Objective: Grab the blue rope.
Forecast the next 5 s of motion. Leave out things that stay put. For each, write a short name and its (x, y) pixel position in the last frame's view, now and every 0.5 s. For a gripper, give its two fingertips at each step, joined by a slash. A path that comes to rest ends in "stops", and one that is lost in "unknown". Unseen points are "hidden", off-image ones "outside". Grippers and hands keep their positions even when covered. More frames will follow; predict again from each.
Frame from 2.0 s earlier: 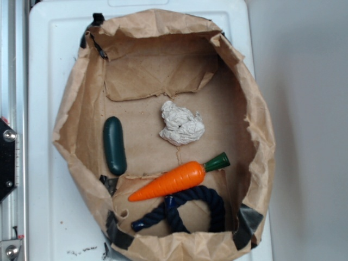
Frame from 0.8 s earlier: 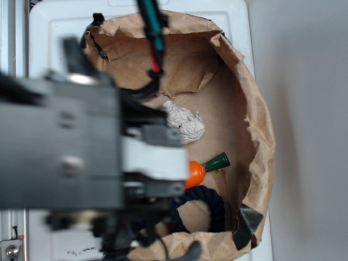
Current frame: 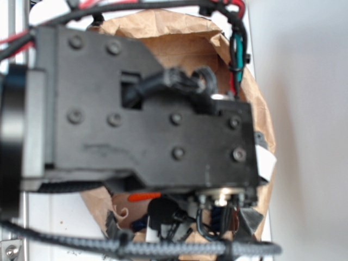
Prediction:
black robot gripper: (198, 182)/(198, 130) (226, 175)/(226, 124) (256, 139)/(269, 92) (224, 150)/(241, 107) (193, 161)/(214, 121) (175, 171)/(198, 134) (209, 179)/(232, 141) (198, 167)/(224, 130) (193, 188)/(218, 152) (196, 208)/(219, 176) (197, 212)/(220, 181)

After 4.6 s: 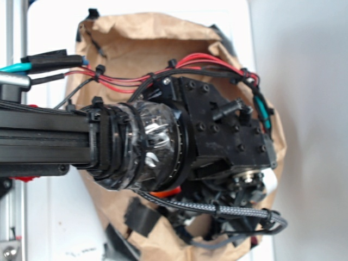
blue rope: (186, 211) (186, 212) (186, 213) (186, 213) (186, 213) hidden hidden hidden hidden (176, 204) (171, 188)
orange toy carrot: (178, 178) hidden hidden hidden hidden hidden hidden (177, 159) stops
black robot gripper: (197, 211)/(220, 179) (197, 213)/(220, 181) (197, 215)/(220, 182) (197, 214)/(219, 183) (196, 214)/(216, 182) (195, 213)/(208, 179) (192, 207)/(201, 181) (191, 202)/(196, 188) (186, 199)/(191, 185) (178, 192)/(183, 177) (162, 171)/(167, 156)

